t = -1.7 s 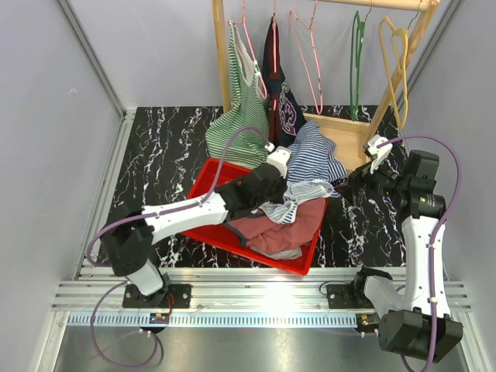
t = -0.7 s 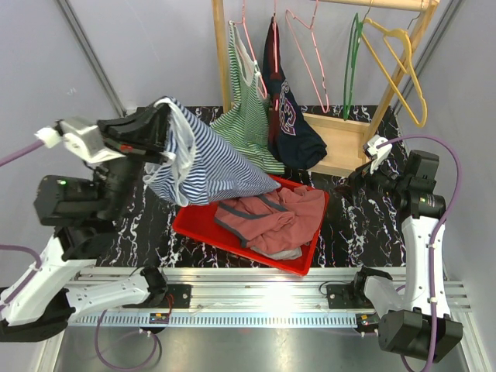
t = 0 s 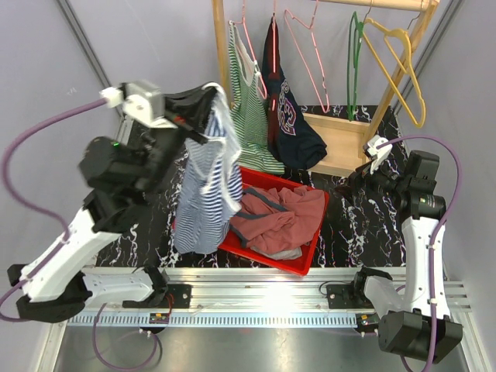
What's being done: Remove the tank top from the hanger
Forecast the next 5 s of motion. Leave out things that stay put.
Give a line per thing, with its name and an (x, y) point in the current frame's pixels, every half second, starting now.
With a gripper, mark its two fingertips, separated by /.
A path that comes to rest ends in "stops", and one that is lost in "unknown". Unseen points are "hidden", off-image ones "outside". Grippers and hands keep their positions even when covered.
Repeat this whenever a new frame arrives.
blue and white striped tank top: (208, 178) (220, 174) (229, 193) (230, 203) stops
navy tank top with maroon trim: (288, 118) (288, 118) (288, 118) (288, 118) (288, 118) (288, 118) (288, 118) (290, 117) (291, 110) (290, 103) (294, 113)
pink hanger: (274, 59) (274, 59) (274, 59) (274, 59) (274, 59) (274, 59) (274, 59) (277, 57) (283, 49) (289, 45) (298, 70)
robot's left gripper: (214, 83)/(214, 83) (214, 69)/(214, 69) (225, 147)/(225, 147) (230, 202)/(230, 202) (216, 196)/(236, 199) (194, 185)/(217, 190) (185, 184)/(209, 189) (184, 184)/(209, 189) (183, 183)/(208, 189) (184, 182)/(208, 187) (201, 174)/(224, 180)
robot's right gripper: (336, 187)/(356, 170) (337, 187)/(356, 170) (337, 187)/(356, 170) (336, 189)/(355, 171) (329, 174)/(344, 153) (294, 124)/(313, 104) (268, 80)/(297, 75) (268, 70)/(293, 68) (280, 67)/(280, 67) (288, 47)/(288, 47) (301, 84)/(301, 84)

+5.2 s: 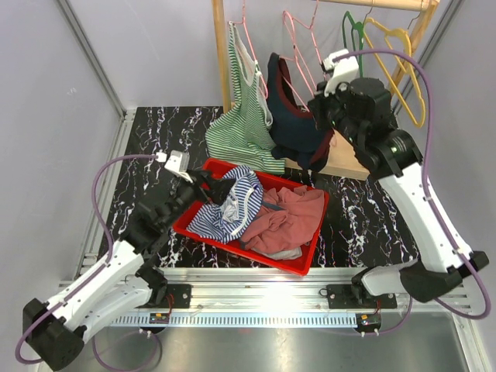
navy tank top with maroon trim: (298, 122) (305, 147) (307, 159) (306, 159) (305, 159) (301, 160) (303, 161) (305, 163) (301, 166) stops
pink hanger: (303, 87) (310, 132) (312, 153) (311, 153) (310, 153) (313, 163) (313, 160) (314, 157) (309, 168) (303, 180) (288, 178)
robot's left gripper: (213, 171)/(234, 178) (246, 155)/(261, 157) (273, 155)/(283, 154) (269, 161)/(282, 160) (267, 158)/(279, 157) (257, 149)/(257, 149) (254, 151)/(254, 151) (238, 159)/(249, 156) (229, 143)/(245, 158) (258, 163)/(261, 186) (262, 183)/(262, 183)
robot's right gripper: (311, 102)/(311, 102) (332, 159)/(332, 159) (323, 168)/(323, 168) (322, 168)/(322, 168) (322, 168)/(322, 168) (326, 174)/(326, 174) (328, 173)/(328, 173) (331, 168)/(331, 168) (326, 174)/(326, 174) (317, 189)/(317, 189) (313, 186)/(323, 155)

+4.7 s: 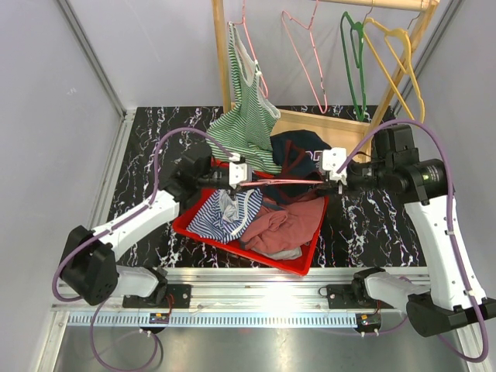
pink hanger: (299, 183) (278, 173) (264, 167) (258, 167) (252, 167) (250, 171) (257, 182) (260, 191) (262, 196) (285, 180) (307, 141)
robot's left gripper: (267, 183)/(267, 183) (257, 181)/(257, 181) (260, 188)/(260, 188) (259, 192)/(259, 192) (238, 193)/(238, 193) (230, 195)/(230, 195) (234, 197)/(234, 197) (236, 205)/(236, 205) (237, 206)/(237, 206) (213, 173)/(228, 201) (189, 165)/(213, 188)
robot's right gripper: (317, 185)/(317, 185) (314, 170)/(332, 144) (311, 168)/(333, 154) (315, 156)/(315, 156) (344, 147)/(344, 147) (317, 185)/(332, 163) (321, 196)/(320, 161) (308, 207)/(303, 177) (302, 198)/(302, 197) (316, 197)/(316, 197) (346, 178)/(346, 178)

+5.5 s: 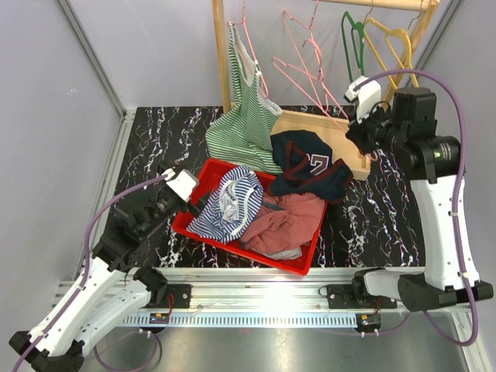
pink hanger: (322, 95) (308, 47) (289, 35) (284, 34) (285, 43) (300, 53) (300, 54) (298, 54) (296, 52) stops
robot's left gripper: (188, 166)/(213, 188) (188, 165)/(213, 187) (188, 166)/(213, 188) (190, 166)/(214, 188) (191, 167)/(214, 189) (195, 168)/(219, 186) (200, 172)/(222, 190) (198, 174)/(220, 193) stops
robot's right gripper: (348, 134)/(348, 134) (323, 85)/(323, 85) (296, 75)/(296, 75) (292, 74)/(292, 74) (291, 85)/(292, 85) (295, 100)/(317, 87) (315, 160)/(332, 134) (318, 202)/(321, 174) (314, 195)/(312, 171) (313, 178)/(313, 178) (312, 137)/(312, 137)

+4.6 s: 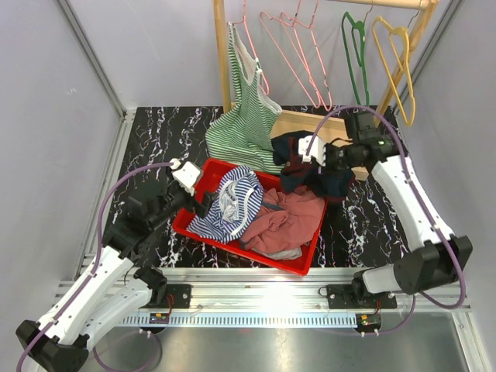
navy tank top with maroon trim: (312, 167) (307, 160) (305, 157) (309, 166) (299, 192) (287, 213) (284, 221) stops
robot's left gripper: (196, 173)/(218, 193) (193, 173)/(217, 193) (188, 172)/(213, 191) (185, 171)/(210, 189) (180, 169)/(207, 186) (182, 170)/(208, 186) (199, 137)/(225, 146) (229, 85)/(250, 76) (245, 68)/(266, 58) (248, 55)/(265, 49) (257, 53)/(258, 52)
robot's right gripper: (316, 170)/(316, 170) (310, 126)/(310, 126) (311, 110)/(311, 110) (326, 114)/(326, 114) (292, 133)/(292, 133) (287, 206)/(287, 206) (290, 227)/(291, 207) (303, 205)/(313, 179) (296, 218)/(301, 192) (296, 223)/(300, 196) (301, 220)/(305, 190)

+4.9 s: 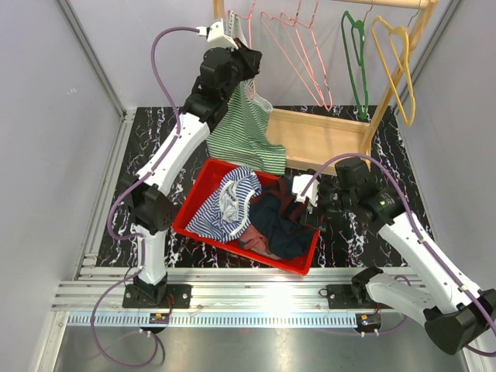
green and white striped tank top: (242, 119) (241, 120) (241, 119) (241, 122) (239, 138) (237, 151) (238, 154) stops
pink hanger: (245, 47) (239, 43) (237, 46) (234, 70) (227, 107) (224, 129) (223, 137) (222, 141) (221, 143) (217, 147) (215, 153)
robot's left gripper: (257, 53)/(258, 53) (249, 46)/(250, 45) (249, 51)/(250, 51) (229, 87)/(229, 87) (217, 127)/(217, 127) (215, 150)/(215, 150) (216, 157)/(216, 157) (213, 160)/(213, 161) (213, 161)/(214, 162) (209, 164)/(210, 164) (203, 170)/(204, 171)
robot's right gripper: (301, 220)/(305, 190) (304, 218)/(308, 188) (303, 216)/(308, 187) (289, 184)/(301, 156) (264, 130)/(280, 110) (250, 119)/(264, 108) (256, 113)/(259, 112) (260, 115)/(262, 113) (250, 120)/(262, 113) (258, 118)/(258, 118) (273, 115)/(273, 115)

